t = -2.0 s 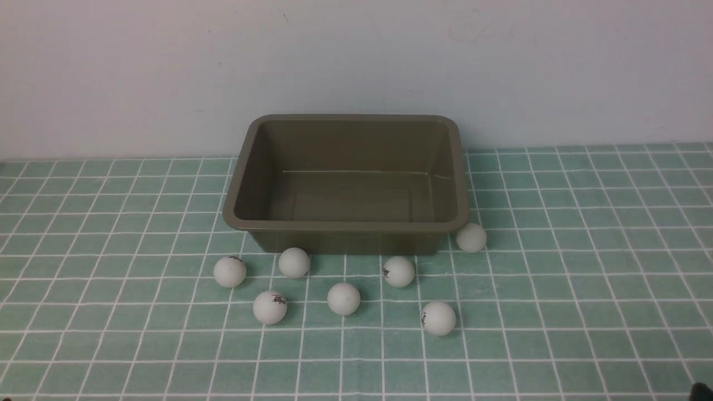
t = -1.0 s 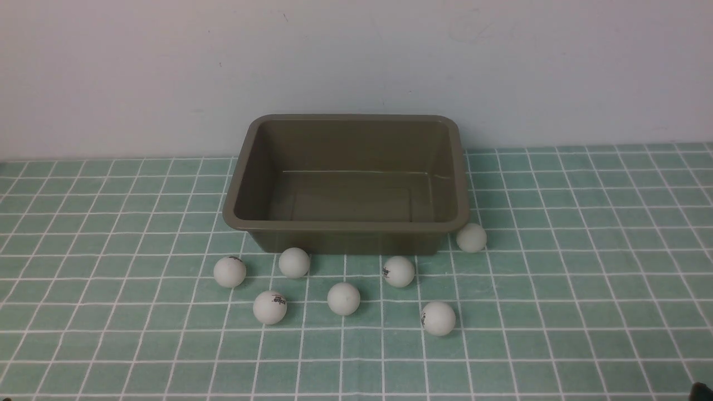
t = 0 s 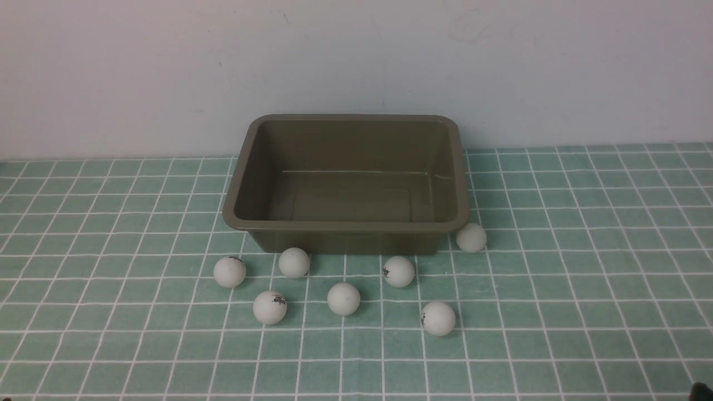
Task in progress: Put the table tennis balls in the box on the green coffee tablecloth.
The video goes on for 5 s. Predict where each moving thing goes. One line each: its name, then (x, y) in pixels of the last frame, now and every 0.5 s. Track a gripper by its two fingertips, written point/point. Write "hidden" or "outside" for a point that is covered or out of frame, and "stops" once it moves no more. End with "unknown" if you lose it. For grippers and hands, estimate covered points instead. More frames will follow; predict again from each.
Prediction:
robot's left gripper: outside outside outside outside outside (21, 363)/(56, 355) (18, 321)/(63, 325) (89, 258)/(132, 281) (154, 239)/(193, 257) (195, 233)/(225, 248) (201, 246)/(225, 266)
robot's right gripper: (703, 396)/outside outside outside outside outside outside outside outside (680, 366)/outside (667, 352)/(712, 315) (670, 346)/outside

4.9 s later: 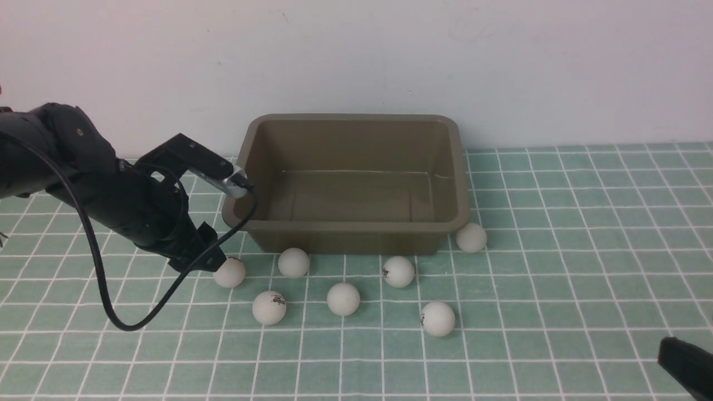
white table tennis ball: (230, 272) hidden hidden hidden (270, 156) (284, 213) (285, 199) (285, 204) (285, 208) (285, 211) (286, 204)
robot's left gripper: (194, 243)/(219, 263) (219, 259)/(241, 279) (229, 272)/(244, 287) (253, 165)/(270, 179) (268, 155)/(284, 167) (255, 113)/(275, 125) (212, 143)/(225, 145) (241, 285)/(252, 291) (250, 297)/(280, 308) (255, 302)/(284, 312) (275, 298)/(298, 307)
robot's right gripper: (670, 346)/outside (669, 342)/outside (674, 333)/outside (677, 329)/outside (675, 329)/outside (675, 329)/outside (678, 325)/outside stops

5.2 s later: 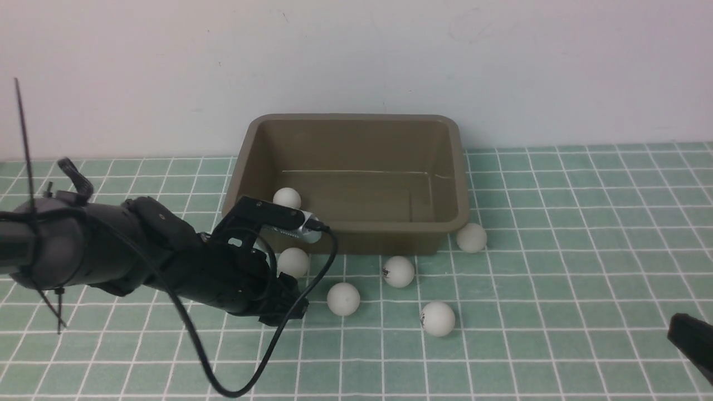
white table tennis ball: hidden (267, 189) (310, 186) (337, 200) (357, 187) (374, 183) (377, 187) (367, 193) (355, 197) stops
white table tennis ball: (294, 263) (294, 263) (294, 263) (294, 263) hidden (294, 263) (294, 263) (294, 263) (295, 263) (300, 262) (311, 261)
robot's left gripper: (282, 299)/(305, 308) (271, 195)/(296, 209) (296, 148)/(327, 165) (287, 143)/(315, 158) (281, 272)/(301, 285) (269, 331)/(291, 338) (241, 293)/(266, 299) (263, 281)/(295, 289) (289, 265)/(317, 278) (286, 269)/(314, 281) (301, 277)/(301, 277)
robot's right gripper: (680, 322)/outside (683, 318)/outside (683, 317)/outside (684, 316)/outside (684, 316)/outside (684, 316)/outside (683, 318)/outside (687, 313)/outside (687, 313)/outside (689, 309)/outside (691, 307)/outside

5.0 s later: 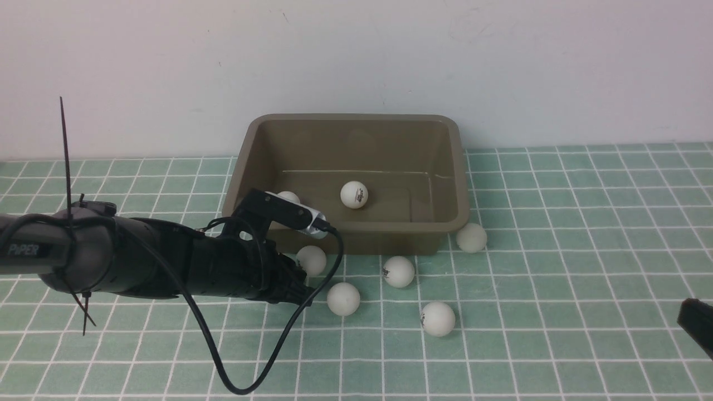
white table tennis ball: (286, 205) (286, 205) hidden hidden (289, 180) (285, 182) (284, 192) hidden hidden (287, 195) (290, 190)
white table tennis ball: (354, 194) (354, 196) (354, 196) (357, 187) (361, 178) (372, 171) (391, 169) (397, 169) (394, 170) (384, 170) (379, 172)
white table tennis ball: (311, 261) (315, 261) (315, 261) hidden hidden hidden hidden hidden (317, 183) hidden (320, 226)
robot's left gripper: (301, 277)/(301, 277) (303, 276)/(307, 279) (299, 263)/(327, 278) (300, 239)/(332, 251) (303, 241)/(334, 251) (307, 263)/(337, 272) (317, 258)/(338, 265) (311, 258)/(333, 268) (313, 212)/(336, 226) (325, 152)/(348, 171) (309, 113)/(343, 129)
robot's right gripper: (691, 307)/outside (691, 307)/outside (693, 304)/outside (700, 295)/outside (701, 293)/outside (704, 289)/outside (706, 288)/outside (709, 285)/outside outside outside (688, 280)/outside

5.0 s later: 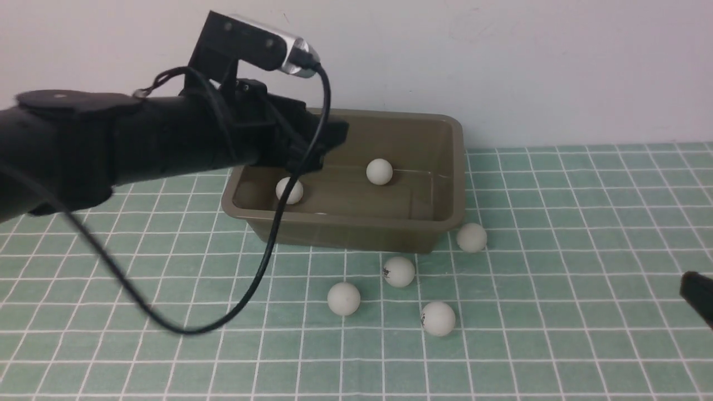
white table tennis ball: (471, 237) (471, 237) (471, 237) (471, 237) (471, 237) hidden (457, 160) (397, 178) (344, 204) (313, 184) (319, 185)
robot's left gripper: (309, 113)/(343, 129) (246, 227)/(279, 251) (257, 207)/(293, 225) stops
robot's right gripper: (688, 280)/outside (612, 206)/(649, 170) (521, 200)/(546, 185) (502, 210)/(526, 193) (470, 235)/(486, 210) (461, 246)/(474, 229) (467, 161)/(483, 146) (414, 158)/(435, 142) (546, 73)/(580, 43) (581, 174)/(621, 143) (459, 311)/(496, 283)

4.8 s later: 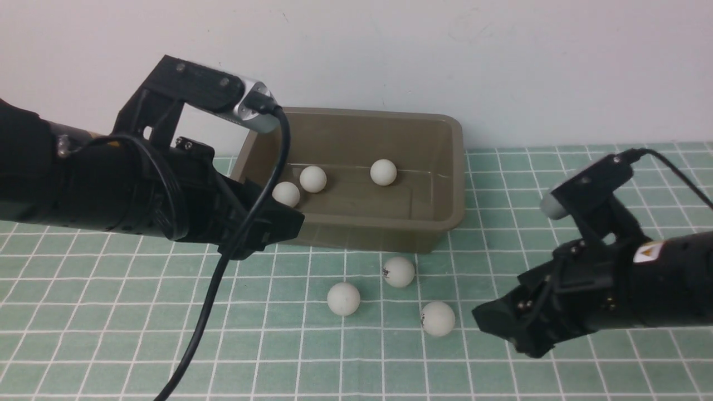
white table tennis ball: (313, 178) (328, 196) (347, 220) (369, 227) (388, 230) hidden hidden hidden hidden hidden hidden
white table tennis ball: (438, 319) (438, 319) hidden hidden (419, 175) (421, 172) stops
robot's left gripper: (258, 205)/(294, 223) (258, 205)/(294, 224) (258, 205)/(294, 224) (258, 205)/(294, 224) (260, 213)/(295, 232) (261, 219)/(296, 239) (260, 209)/(295, 228) stops
robot's right gripper: (493, 316)/(529, 286) (428, 303)/(462, 279) (425, 317)/(445, 302) (496, 213)/(520, 197) (401, 169)/(423, 156) (540, 84)/(575, 61) (549, 293)/(583, 277) (453, 308)/(485, 291) (398, 278)/(428, 262) (382, 264)/(414, 253) (370, 262)/(402, 251)

